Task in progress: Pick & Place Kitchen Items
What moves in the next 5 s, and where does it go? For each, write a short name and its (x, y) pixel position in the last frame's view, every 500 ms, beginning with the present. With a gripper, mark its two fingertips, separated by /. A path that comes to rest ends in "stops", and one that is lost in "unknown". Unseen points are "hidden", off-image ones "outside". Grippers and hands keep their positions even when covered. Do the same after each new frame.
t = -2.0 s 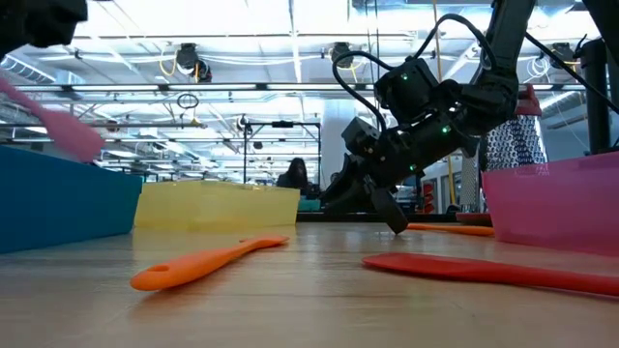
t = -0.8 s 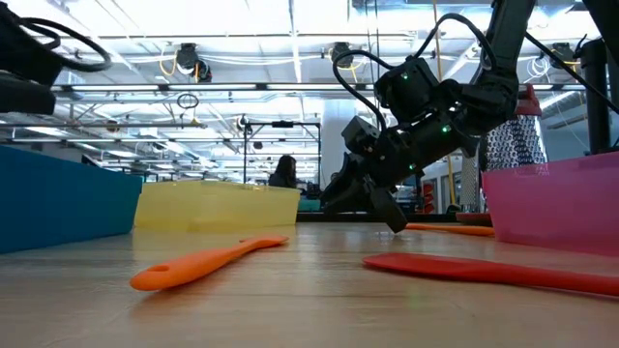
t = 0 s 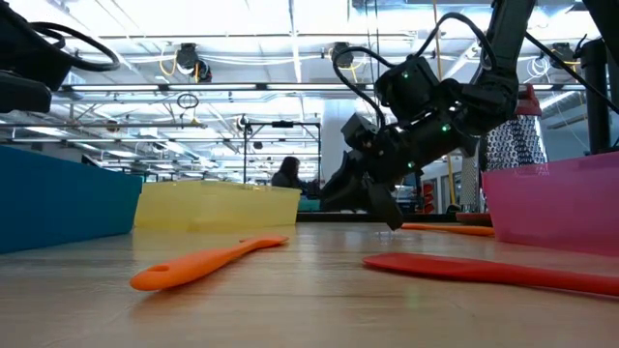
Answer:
robot's left gripper: outside outside (20, 114)/(41, 121) (132, 90)/(147, 92) (158, 91)/(170, 96) (179, 93)/(189, 98) (200, 101)/(209, 105) (243, 102)/(252, 105) (261, 106)/(271, 109) stops
robot's right gripper: (323, 205)/(321, 196) (306, 184)/(302, 173) (306, 182)/(308, 175) (360, 193)/(367, 186) (420, 213)/(431, 209) (425, 227)/(436, 225) (433, 229)/(434, 229) (423, 224)/(423, 224) (409, 207)/(416, 205) (456, 222)/(462, 221) (456, 239)/(462, 235)

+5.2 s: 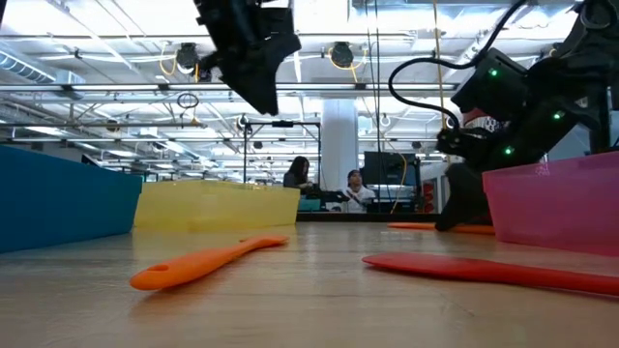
orange spatula: (451, 228) (449, 228) (448, 228) (448, 228) (446, 228) (442, 228) (439, 228) (436, 227) (427, 222) (425, 227) (430, 227)
robot's left gripper: (268, 113)/(277, 114) (326, 118)/(332, 115) (319, 129)/(324, 127) (345, 136)/(351, 133) (371, 174)/(377, 171) (377, 199)/(385, 198) (373, 205)/(384, 203) (374, 205)/(385, 203) (369, 207)/(381, 205) (364, 204)/(373, 206) (367, 202)/(376, 203)
robot's right gripper: (457, 241)/(460, 238) (440, 233)/(440, 233) (418, 205)/(420, 202) (445, 222)/(451, 219) (454, 230)/(455, 227) (433, 228)/(432, 226) (415, 208)/(422, 207) (401, 230)/(412, 227) (406, 238)/(409, 236) (410, 240)/(410, 240) (402, 210)/(402, 210)

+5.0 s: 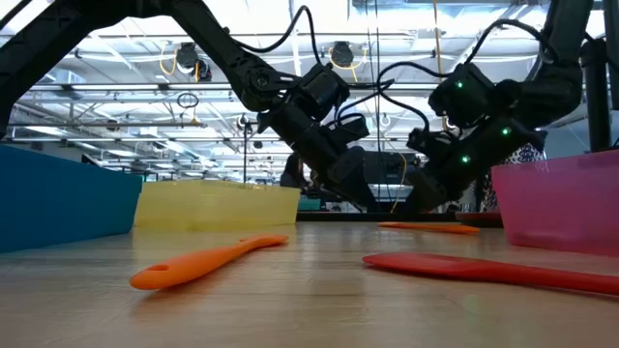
orange spatula: (430, 227) (430, 227) (430, 227) (431, 219) (440, 215) (443, 140) (457, 77) (461, 66) (467, 30) (470, 2) (467, 1)
robot's left gripper: (367, 202)/(376, 203) (372, 199)/(382, 199) (369, 206)/(379, 207) (360, 212)/(371, 213) (347, 199)/(357, 196) (347, 180)/(356, 175) (404, 125)/(416, 113) (430, 61)/(447, 45) (434, 30)/(451, 12) (425, 15)/(440, 5) (420, 31)/(426, 29)
robot's right gripper: (402, 210)/(402, 210) (390, 206)/(400, 207) (382, 234)/(398, 233) (392, 242)/(393, 242) (381, 219)/(382, 218) (373, 132)/(373, 132) (403, 31)/(402, 32) (406, 4)/(405, 6) outside outside outside

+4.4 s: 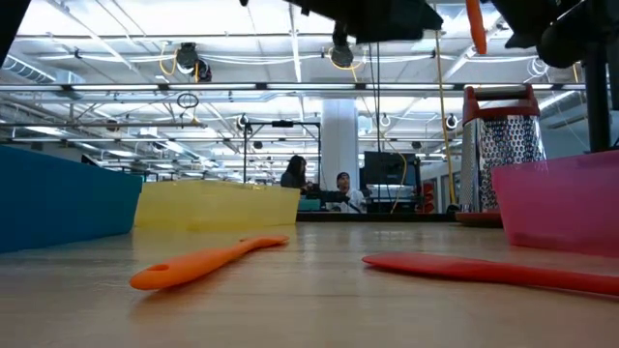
orange spatula: (471, 2) (467, 2) (464, 1) (463, 1) (467, 1) (462, 2) (453, 4) (446, 8) (444, 11) (434, 22) (387, 25)
robot's left gripper: (422, 29)/(440, 18) (431, 27)/(437, 23) (408, 33)/(414, 31) (403, 44)/(409, 42) (432, 20)/(434, 16) outside outside (444, 1)/outside (444, 5)/(446, 3) (442, 13)/(444, 11) (399, 32)/(401, 30)

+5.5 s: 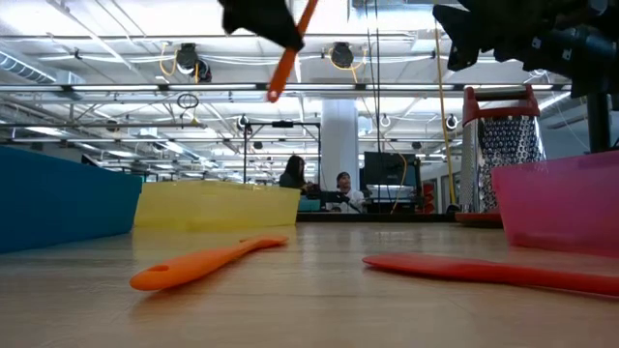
orange spatula: (302, 29) (174, 59) (58, 88) hidden hidden hidden hidden hidden hidden hidden hidden
robot's left gripper: (301, 49)/(302, 48) (161, 82)/(163, 81) (11, 108)/(15, 109) outside outside outside outside (138, 81)/(147, 78) (299, 80)/(308, 69) (243, 227)/(268, 222) (267, 221)/(296, 216)
robot's right gripper: outside/(432, 5) outside/(432, 6) outside outside outside outside outside outside stops

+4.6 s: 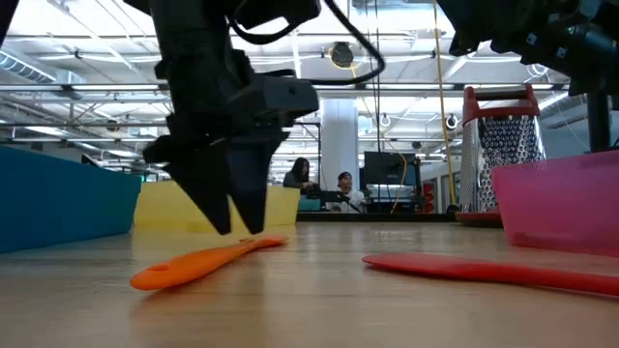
orange spatula: (210, 260) (212, 260) (214, 260) (215, 259) (188, 249) (150, 192) (123, 108) (64, 75) (14, 91) (14, 155) (53, 178)
robot's left gripper: (228, 231)/(256, 228) (265, 221)/(293, 217) (260, 227)/(293, 221) (239, 262)/(276, 265) (265, 260)/(278, 259) (275, 220)/(278, 220) (250, 130)/(253, 129) (153, 105)/(155, 105) (73, 115)/(76, 115) (47, 172)/(50, 173) (108, 191)/(112, 193)

